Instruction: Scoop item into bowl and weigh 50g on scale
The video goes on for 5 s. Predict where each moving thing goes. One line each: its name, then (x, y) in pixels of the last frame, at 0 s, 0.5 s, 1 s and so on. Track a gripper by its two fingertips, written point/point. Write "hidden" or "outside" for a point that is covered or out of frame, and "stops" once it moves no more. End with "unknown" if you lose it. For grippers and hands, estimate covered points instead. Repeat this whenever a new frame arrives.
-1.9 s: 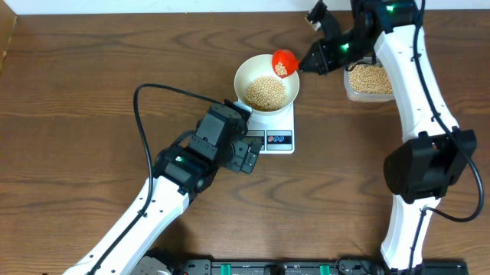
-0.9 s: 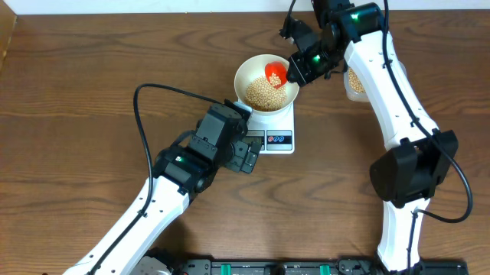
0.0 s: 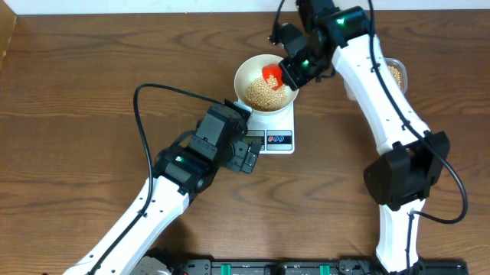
red measuring scoop: (279, 76) (282, 73) (288, 68) (286, 70) (283, 73) (287, 70) (289, 67) (289, 66) (288, 65) stops
robot's right gripper: (285, 80)/(285, 80) (284, 78)/(284, 78) (300, 70)/(300, 70) (293, 74)/(293, 74) (285, 81)/(285, 81) (288, 78)/(288, 78) (300, 68)/(300, 68) (299, 68)/(299, 68) (297, 69)/(297, 69) stops

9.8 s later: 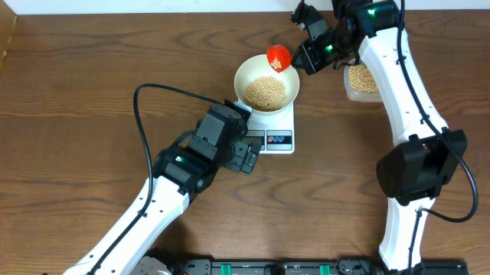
red measuring scoop: (286, 60) (288, 60) (290, 60) (292, 60) (289, 61) (275, 73) (273, 73) (282, 66) (284, 62) (327, 53) (384, 67)
robot's right gripper: (294, 64)/(294, 64) (285, 72)/(285, 72) (283, 72)/(283, 72) (301, 64)/(301, 64) (297, 65)/(297, 65) (282, 77)/(282, 77) (282, 76)/(282, 76) (298, 65)/(298, 65) (295, 65)/(295, 65) (342, 57)/(342, 57) (395, 71)/(395, 71)

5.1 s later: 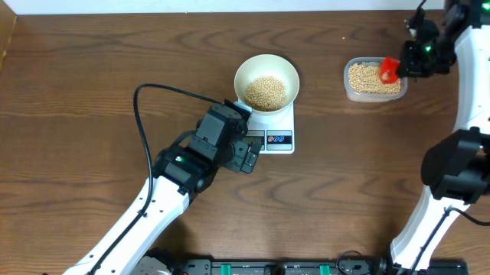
red measuring scoop: (395, 70) (394, 73) (393, 73) (394, 62) (390, 67) (399, 61) (385, 79) (383, 86) (381, 89) stops
robot's right gripper: (399, 73)/(399, 73) (393, 73)/(393, 73) (395, 75)/(395, 75) (402, 65)/(402, 65) (395, 70)/(395, 70) (401, 71)/(401, 71) (388, 88)/(388, 88) (387, 100)/(388, 102) (385, 92)/(398, 110) (391, 108)/(422, 118) (391, 175)/(435, 186)

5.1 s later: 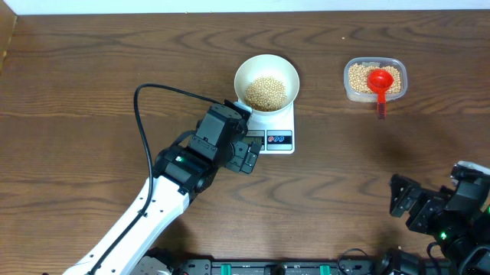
robot's left gripper: (219, 130)/(254, 147) (219, 130)/(254, 147) (219, 130)/(254, 147) (219, 130)/(254, 147) (219, 130)/(254, 147) (219, 130)/(254, 147) (219, 130)/(254, 147) (204, 118)/(243, 132) (156, 127)/(197, 131) (139, 151)/(180, 151) (136, 154)/(178, 156)
robot's right gripper: (394, 176)/(439, 189) (403, 162)/(450, 173) (375, 152)/(419, 152) (368, 154)/(411, 153) stops

